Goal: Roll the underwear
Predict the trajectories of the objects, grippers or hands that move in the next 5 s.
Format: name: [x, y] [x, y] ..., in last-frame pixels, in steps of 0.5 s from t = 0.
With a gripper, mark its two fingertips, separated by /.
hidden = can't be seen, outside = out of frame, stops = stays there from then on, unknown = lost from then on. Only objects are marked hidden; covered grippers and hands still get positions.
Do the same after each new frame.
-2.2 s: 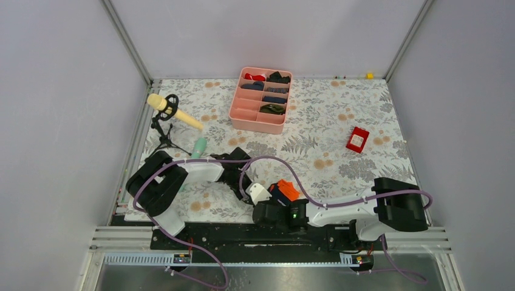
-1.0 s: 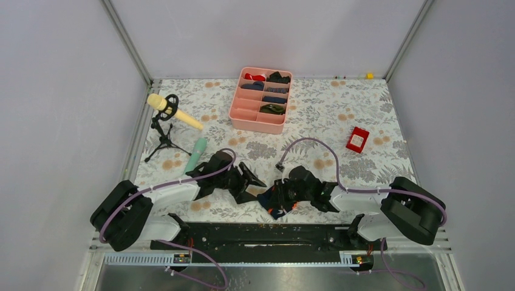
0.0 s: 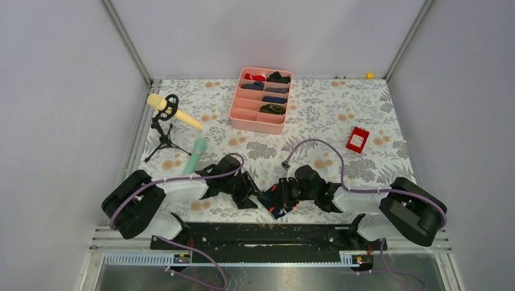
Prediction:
robot's left gripper: [258, 206]/[265, 198] [261, 203]/[267, 196] [269, 198]/[269, 198] [269, 199]/[269, 198] [269, 199]/[269, 198] [270, 202]/[271, 201] [272, 204]/[273, 203] [273, 204]/[273, 203] [273, 204]/[273, 203] [272, 204]/[274, 203] [262, 207]/[274, 200]
robot's right gripper: [269, 204]/[270, 204] [269, 204]/[271, 204] [274, 203]/[279, 202] [285, 196]/[296, 194] [295, 206]/[305, 205] [298, 197]/[299, 197] [291, 192]/[298, 190] [289, 200]/[291, 198] [280, 205]/[281, 205] [284, 202]/[284, 202] [284, 200]/[284, 200]

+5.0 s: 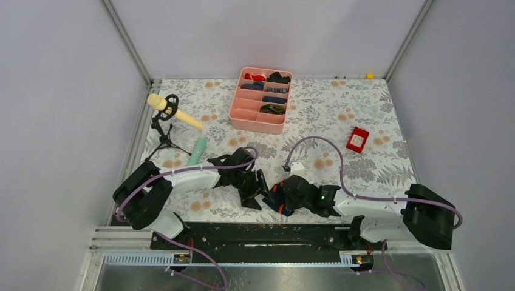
robot's left gripper: [262, 208]/[273, 201] [264, 205]/[276, 196] [264, 206]/[274, 196] [261, 205]/[271, 196] [267, 201]/[269, 199] [265, 200]/[267, 198] [264, 201]/[267, 199] [265, 201]/[267, 199] [265, 201]/[267, 199] [259, 205]/[273, 193] [256, 201]/[269, 188]
robot's right gripper: [283, 201]/[283, 200] [278, 200]/[278, 200] [277, 199]/[277, 199] [277, 199]/[277, 199] [276, 200]/[277, 199] [276, 199]/[282, 195] [270, 209]/[278, 201] [268, 213]/[276, 203] [271, 211]/[276, 207] [276, 208]/[276, 208] [275, 207]/[275, 207]

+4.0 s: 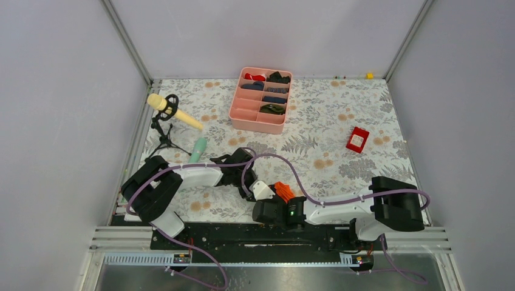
robot's left gripper: [265, 201]/[267, 199] [259, 205]/[273, 193] [256, 201]/[269, 188] [254, 202]/[267, 193] [259, 203]/[270, 196] [268, 199]/[270, 198] stops
robot's right gripper: [272, 211]/[275, 207] [276, 208]/[276, 208] [275, 207]/[275, 207] [273, 206]/[273, 206] [273, 207]/[273, 207] [273, 207]/[273, 207] [279, 197]/[284, 197] [288, 200]/[298, 196] [270, 214]/[285, 203] [267, 218]/[280, 206] [272, 213]/[274, 211]

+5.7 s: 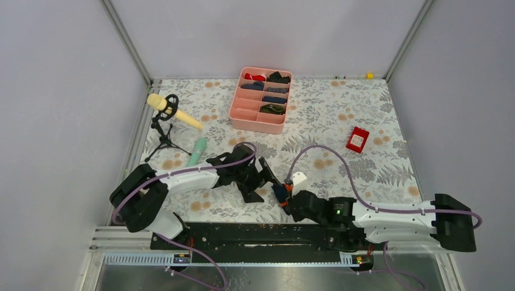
robot's left gripper: [264, 200]/[281, 185] [264, 198]/[281, 185] [263, 201]/[278, 193] [266, 203]/[278, 197] [270, 203]/[281, 198] [272, 204]/[283, 198] [272, 204]/[284, 198] [273, 204]/[285, 198] [273, 204]/[285, 198] [273, 204]/[285, 198] [268, 203]/[284, 194]
robot's right gripper: [287, 207]/[287, 207] [284, 209]/[284, 209] [284, 207]/[284, 207] [284, 208]/[284, 208] [285, 208]/[287, 208] [295, 197]/[302, 196] [289, 208]/[294, 205] [279, 207]/[288, 202] [277, 210]/[287, 204] [278, 210]/[288, 204] [282, 206]/[286, 204]

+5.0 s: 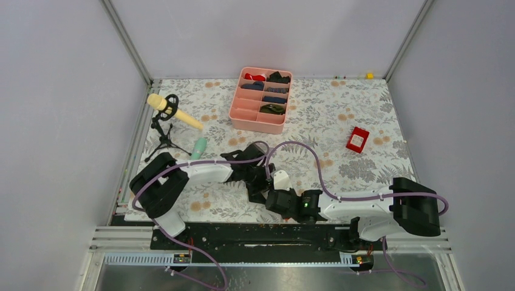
robot's left gripper: [268, 203]/[284, 194] [263, 191]/[278, 180] [258, 191]/[273, 181] [267, 197]/[276, 189] [275, 194]/[281, 189] [275, 194]/[283, 186] [274, 194]/[279, 189] [273, 194]/[279, 190] [270, 191]/[277, 186] [269, 203]/[270, 203] [274, 204]/[275, 204]

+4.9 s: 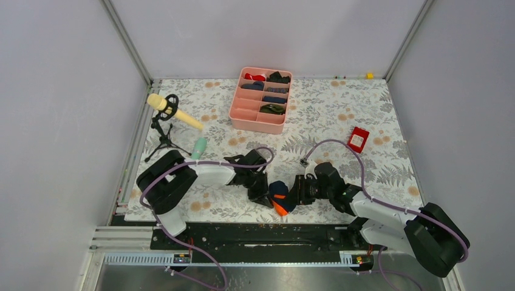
navy and orange underwear: [282, 199] [283, 196] [282, 196] [281, 194] [279, 192] [280, 192] [282, 191] [281, 190] [280, 189] stops
robot's left gripper: [272, 206]/[273, 206] [280, 200]/[281, 200] [280, 201]/[280, 201] [273, 198]/[274, 198] [263, 195]/[263, 195] [258, 195]/[258, 195] [278, 197]/[278, 197] [283, 196]/[283, 196] [274, 191]/[275, 191] [259, 183]/[259, 183] [245, 167]/[246, 167]
robot's right gripper: [283, 201]/[286, 200] [283, 199]/[285, 199] [281, 200]/[284, 200] [280, 198]/[282, 198] [279, 196]/[282, 196] [279, 195]/[282, 196] [281, 195]/[283, 195] [285, 194]/[288, 194] [278, 193]/[282, 193] stops

